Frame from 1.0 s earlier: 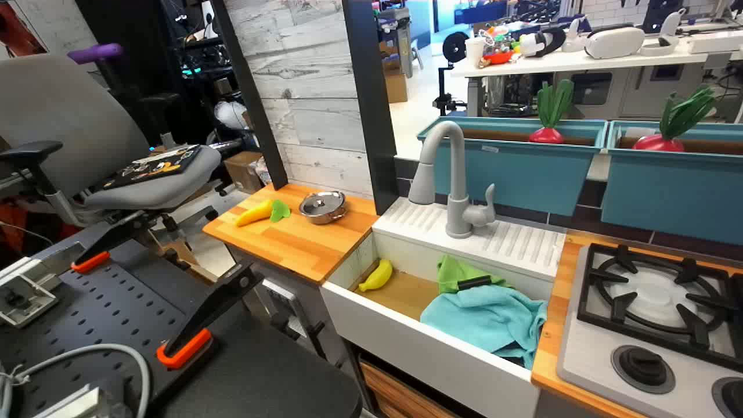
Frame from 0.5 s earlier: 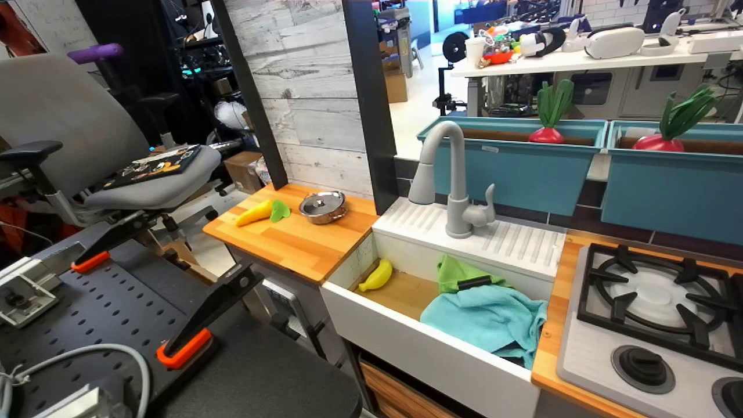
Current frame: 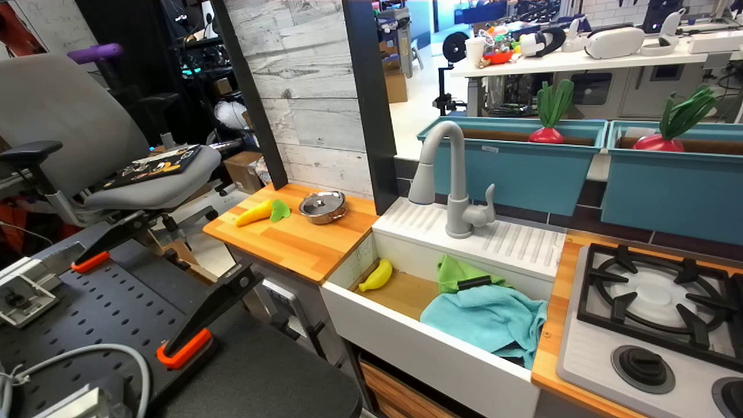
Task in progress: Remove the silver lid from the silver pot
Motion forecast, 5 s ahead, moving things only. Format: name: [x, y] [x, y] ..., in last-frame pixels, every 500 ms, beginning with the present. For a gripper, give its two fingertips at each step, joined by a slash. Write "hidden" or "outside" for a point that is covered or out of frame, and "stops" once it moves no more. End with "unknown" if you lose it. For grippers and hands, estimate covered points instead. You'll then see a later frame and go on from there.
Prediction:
gripper: outside outside outside outside [265, 37]/[200, 32] [283, 92]/[238, 83] [290, 136]/[254, 123] [300, 161]/[270, 145] [309, 186]/[283, 169] [318, 198]/[295, 182] [321, 203]/[299, 188]

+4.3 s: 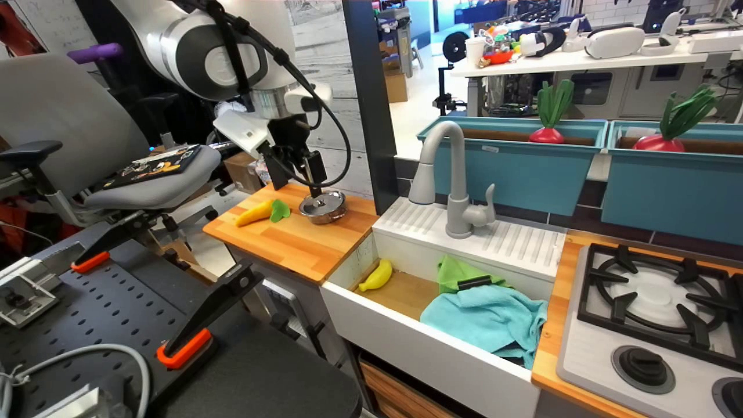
silver pot lid: [322, 202] [322, 202] [322, 202] [322, 202] [325, 201] [327, 199] [315, 188] [298, 195] [280, 209] [280, 219] [286, 228]
gripper: [316, 195]/[292, 179] [320, 202]/[298, 186] [321, 204]/[301, 191] [321, 205]/[313, 200] [326, 203]/[321, 201] [327, 200]/[322, 198] [317, 187]/[312, 185] [281, 192]/[276, 190] [272, 208]/[266, 206] [278, 226]/[273, 223] [284, 231]/[278, 229]

